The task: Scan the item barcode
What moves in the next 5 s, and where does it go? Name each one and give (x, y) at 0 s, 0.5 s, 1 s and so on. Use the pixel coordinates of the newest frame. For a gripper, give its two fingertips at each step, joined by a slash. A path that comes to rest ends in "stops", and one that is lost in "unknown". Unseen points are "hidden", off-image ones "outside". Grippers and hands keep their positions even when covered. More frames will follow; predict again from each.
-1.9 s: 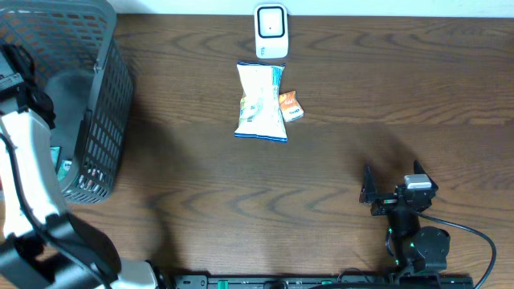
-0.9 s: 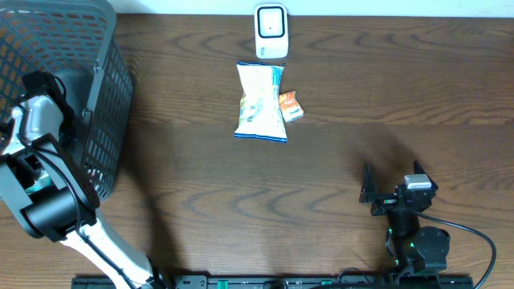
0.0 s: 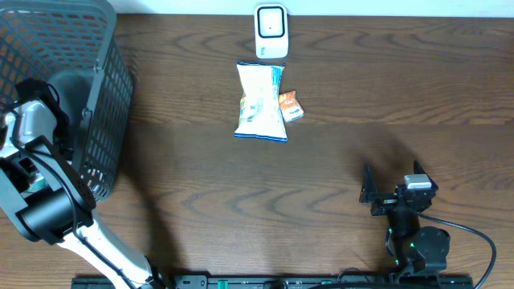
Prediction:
teal wrapped packet: hidden hidden (55, 27) (262, 26) (319, 95) stops
robot's left gripper: (41, 170)/(42, 169) (22, 143)/(23, 141) (74, 34)/(75, 31) (262, 35)/(264, 34) (307, 83)/(324, 82) (303, 56)/(329, 60) (100, 30)/(134, 17) outside/(22, 100) (43, 154)/(66, 121) (67, 170)/(86, 143) (66, 179)/(83, 153)

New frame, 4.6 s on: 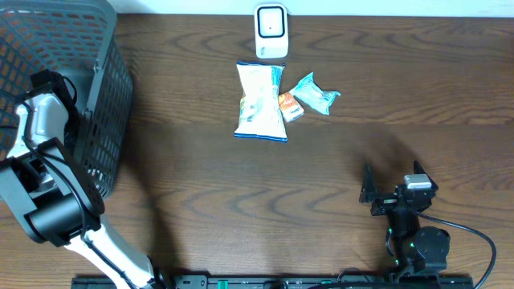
small teal tissue pack: hidden hidden hidden (58, 157) hidden hidden hidden (325, 129) stops
robot's left gripper: (67, 170)/(85, 144) (66, 180)/(82, 155) (69, 177)/(73, 171) (50, 150)/(51, 148) (12, 77)/(13, 75) (190, 38)/(192, 38) (297, 92)/(299, 92) (308, 105)/(329, 107) (292, 94)/(317, 98) (155, 85)/(189, 76) (59, 125)/(95, 101)

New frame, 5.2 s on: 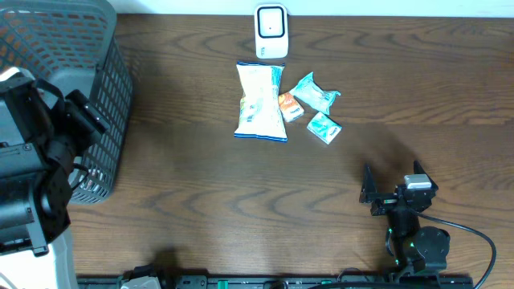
dark square box with round white label: (92, 179) (92, 179) (92, 179) (92, 179) (92, 179) (92, 179) (92, 179) (91, 176) (90, 173) (73, 151) hidden
robot's left gripper: (50, 131)/(89, 104) (16, 140)/(55, 98) (4, 153)/(22, 108) (41, 159)/(55, 118) (62, 182)/(74, 144) (76, 197)/(87, 160) (84, 196)/(98, 161) (96, 193)/(107, 168) (99, 190)/(108, 167) (80, 167)/(88, 143) (36, 105)/(44, 78)

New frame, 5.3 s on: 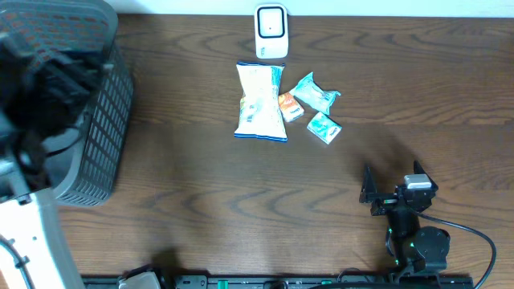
robot's left gripper: (87, 82)/(101, 59) (233, 86)/(257, 77) (287, 122)/(311, 120) (281, 127)/(316, 127) (194, 96)/(237, 89) (122, 109)/(167, 91) (124, 121)/(168, 104) (145, 116)/(186, 97) (177, 124)/(217, 111) stops

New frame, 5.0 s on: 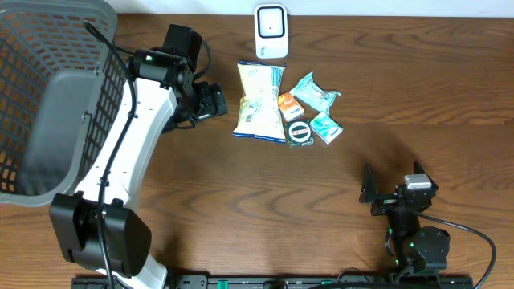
robot's right gripper: (367, 166)/(411, 162) (367, 166)/(411, 162) (367, 166)/(411, 162) (367, 166)/(411, 162) (363, 166)/(406, 162) (366, 162)/(377, 168) (437, 158)/(431, 147) (384, 55)/(422, 56) (292, 62)/(333, 55) (294, 67)/(329, 61) (303, 76)/(320, 69)

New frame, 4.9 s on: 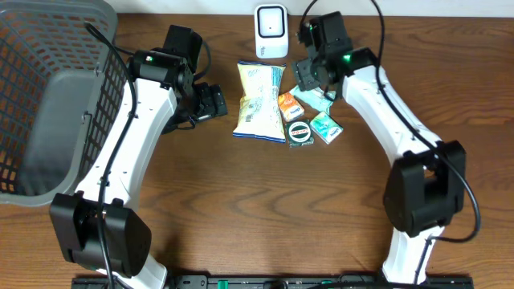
teal wrapped packet: (315, 94) (315, 94) (337, 93) (343, 89) hidden hidden (345, 87) stops
robot's right gripper: (300, 74)/(323, 65) (308, 85)/(313, 82) (345, 92)/(345, 92) (343, 94)/(354, 88) (326, 93)/(343, 83) (327, 100)/(342, 91) (307, 105)/(331, 85) (299, 110)/(321, 92) (319, 101)/(340, 87) (329, 98)/(347, 87) (328, 96)/(341, 87)

